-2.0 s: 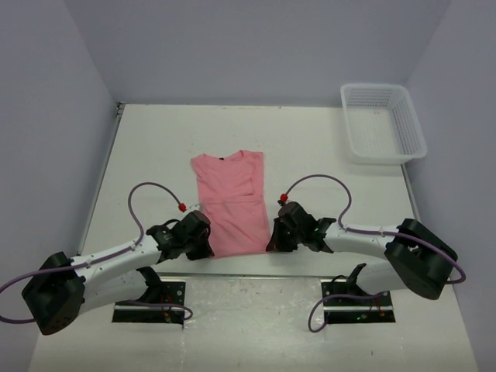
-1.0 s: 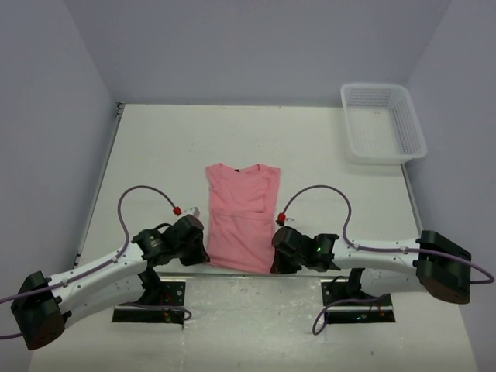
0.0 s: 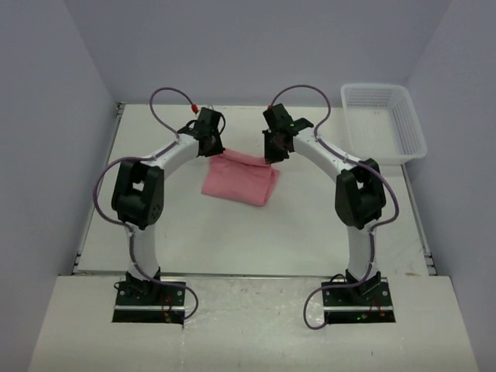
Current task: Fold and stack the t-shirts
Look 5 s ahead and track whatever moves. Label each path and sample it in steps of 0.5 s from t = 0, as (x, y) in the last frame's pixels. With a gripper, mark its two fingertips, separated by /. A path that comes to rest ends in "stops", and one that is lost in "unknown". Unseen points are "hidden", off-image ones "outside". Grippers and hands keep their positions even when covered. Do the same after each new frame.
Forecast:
pink t-shirt: (240, 177) (240, 174) (240, 174) (240, 174) (240, 174) (236, 174) (236, 178) (236, 184) (234, 189) (238, 191) (238, 191)
robot's left gripper: (216, 152)/(220, 152) (201, 148)/(225, 146) (228, 136)/(228, 136) (234, 146)/(234, 146) (239, 151)/(239, 151) (237, 142)/(237, 142) (235, 145)/(235, 145) (227, 158)/(227, 158) (218, 165)/(218, 165) (208, 145)/(221, 143) (192, 174)/(208, 170)
robot's right gripper: (267, 162)/(269, 162) (265, 154)/(288, 153) (266, 168)/(266, 168) (251, 175)/(251, 175) (247, 184)/(247, 184) (252, 199)/(252, 199) (253, 207)/(253, 207) (258, 212)/(258, 212) (265, 212)/(265, 212) (262, 205)/(272, 205) (280, 190)/(281, 190)

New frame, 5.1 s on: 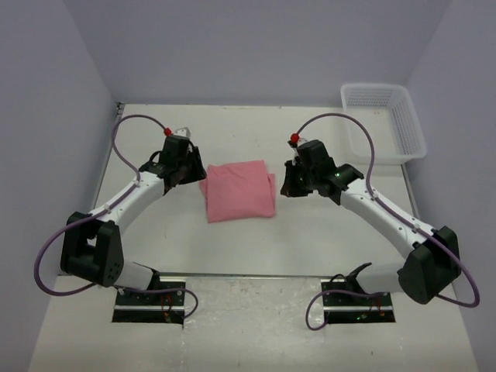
robot's left gripper: (194, 176)/(206, 174) (191, 195)/(208, 190) (192, 201)/(208, 195) (193, 196)/(209, 191) (195, 195)/(212, 189) (195, 197)/(212, 192) (195, 201)/(212, 195) (194, 201)/(212, 195) (196, 201)/(214, 195) (203, 197)/(220, 191) (197, 197)/(215, 191)
robot's right gripper: (281, 192)/(281, 192) (256, 186)/(256, 186) (249, 191)/(257, 190) (262, 200)/(282, 201) (264, 204)/(284, 206) (261, 197)/(279, 199) (252, 190)/(252, 190) (234, 196)/(234, 196) (241, 202)/(241, 202) stops

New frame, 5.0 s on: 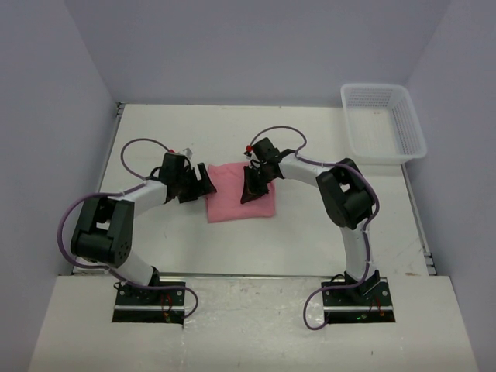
pink t-shirt: (238, 191) (238, 191) (239, 191) (239, 191) (242, 192) (249, 193) (247, 192) (226, 171) (200, 147) (180, 134) (156, 128)
robot's left gripper: (197, 197)/(215, 191) (196, 198)/(214, 191) (196, 199)/(214, 193) (202, 200)/(219, 194) (215, 195)/(229, 189) (231, 190)/(232, 190) (231, 190)/(231, 190) (210, 169)/(210, 169) (183, 138)/(183, 138) (152, 119)/(153, 119) (134, 121)/(134, 121)
robot's right gripper: (242, 202)/(242, 202) (246, 195)/(246, 195) (254, 200)/(255, 200) (255, 200)/(255, 200) (254, 201)/(254, 201) (253, 201)/(253, 201) (256, 203)/(256, 203) (272, 183)/(272, 183) (285, 202)/(285, 202) (289, 207)/(289, 207) (296, 204)/(296, 204)

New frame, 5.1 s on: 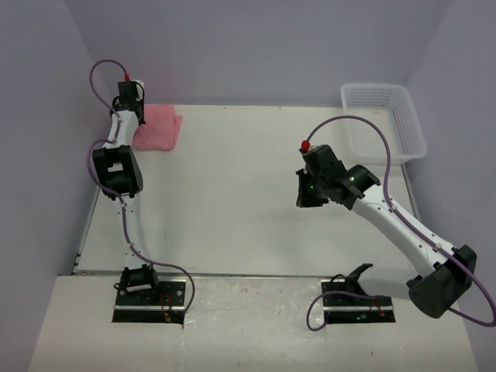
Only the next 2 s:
robot's left gripper: (134, 122)/(134, 122) (121, 122)/(134, 122) (134, 89)/(136, 89) (193, 117)/(193, 117) (194, 143)/(197, 143)
robot's right gripper: (297, 203)/(297, 203) (300, 205)/(301, 205) (303, 207)/(303, 207) (302, 210)/(302, 210) (286, 200)/(307, 199)

